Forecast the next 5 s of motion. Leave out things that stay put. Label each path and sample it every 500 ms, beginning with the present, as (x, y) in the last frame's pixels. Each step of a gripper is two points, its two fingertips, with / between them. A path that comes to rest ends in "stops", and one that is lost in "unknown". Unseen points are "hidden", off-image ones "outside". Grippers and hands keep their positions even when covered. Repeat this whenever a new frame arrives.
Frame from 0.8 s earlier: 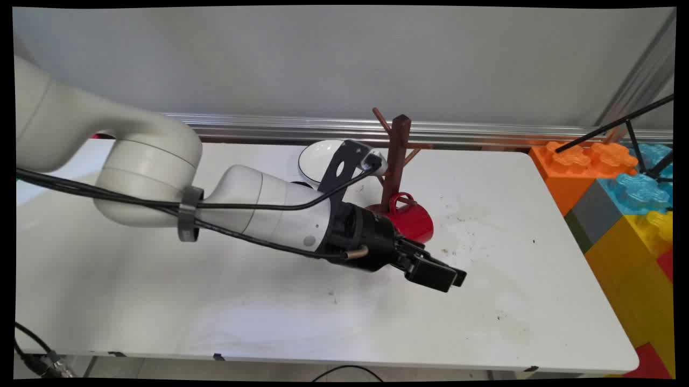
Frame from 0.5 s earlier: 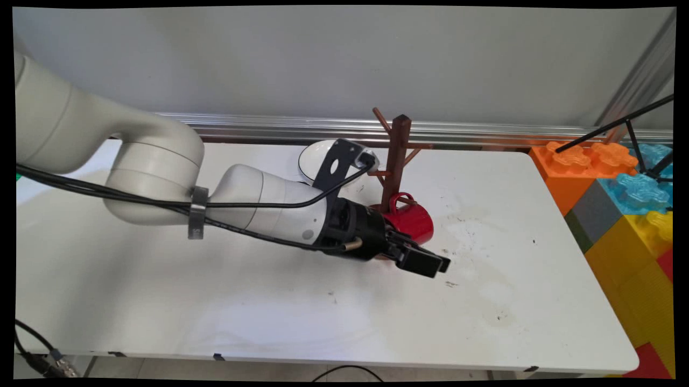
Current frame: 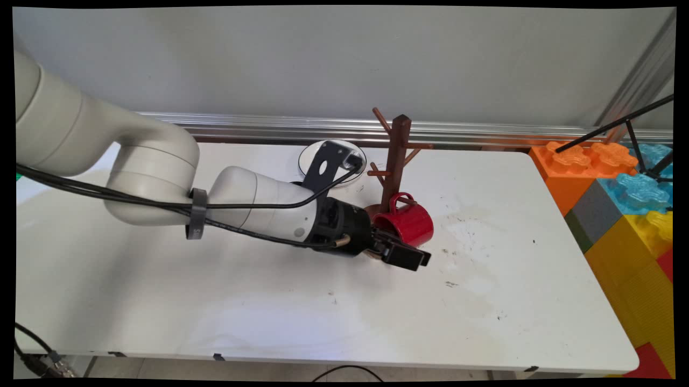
black two-finger gripper: (419, 262)/(428, 259) (410, 261)/(418, 257) (416, 257)/(423, 252) (417, 252)/(421, 245) (418, 247)/(417, 237) (419, 243)/(413, 230) (418, 242)/(412, 229) (418, 241)/(412, 230) (421, 245)/(413, 234) (415, 249)/(408, 239) (404, 249)/(399, 239)

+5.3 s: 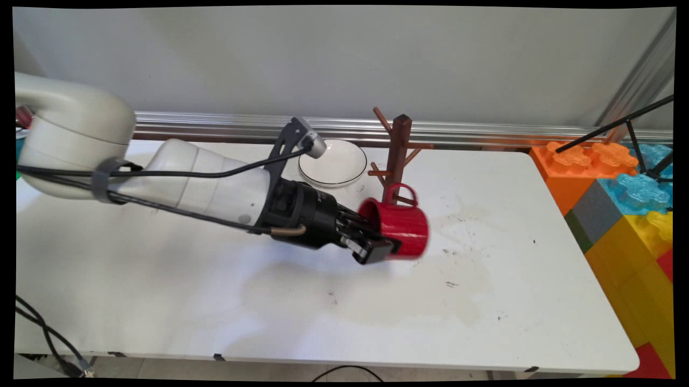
red mug: (393, 227) (390, 229) (388, 231) (380, 231) (306, 198) (278, 207) (275, 220) (279, 233) (289, 242) (298, 247) (301, 248)
black two-finger gripper: (398, 247)/(395, 238) (390, 252)/(388, 242) (381, 258)/(380, 247) (368, 260)/(369, 249) (294, 220)/(295, 213) (264, 228)/(267, 221) (262, 242)/(265, 235) (267, 258)/(269, 250) (281, 265)/(283, 258) (292, 269)/(293, 262) (299, 275)/(298, 256)

